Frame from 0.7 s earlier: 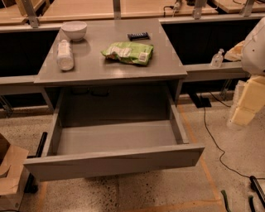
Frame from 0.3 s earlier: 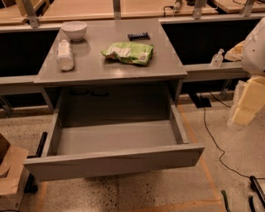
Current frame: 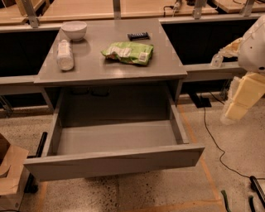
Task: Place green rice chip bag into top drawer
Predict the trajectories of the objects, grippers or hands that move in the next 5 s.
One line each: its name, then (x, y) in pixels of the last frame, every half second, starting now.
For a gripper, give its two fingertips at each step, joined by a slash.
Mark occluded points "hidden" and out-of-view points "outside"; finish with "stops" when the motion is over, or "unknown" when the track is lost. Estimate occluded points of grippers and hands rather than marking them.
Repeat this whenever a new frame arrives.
robot gripper with yellow fingers: (225, 122)/(219, 52) (193, 102)/(197, 43) (174, 90)/(180, 36) (161, 81)/(166, 31) (147, 73)/(152, 26) (144, 69)/(152, 23) (140, 64)/(152, 20) (137, 59)/(153, 18) (136, 61)/(153, 24) (135, 65)/(153, 33) (134, 67)/(150, 40)

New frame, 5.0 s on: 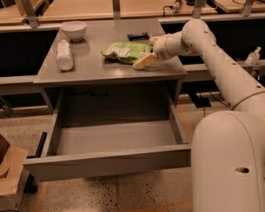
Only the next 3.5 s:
green rice chip bag: (128, 53) (128, 51) (129, 51) (130, 52) (136, 65) (140, 90) (140, 104) (139, 108)
robot gripper with yellow fingers: (134, 67)/(150, 40) (136, 62)/(147, 42) (139, 61)/(148, 42) (142, 62)/(149, 41) (152, 75)/(157, 52) (157, 100)/(160, 78) (156, 112)/(159, 92) (154, 116)/(157, 98)

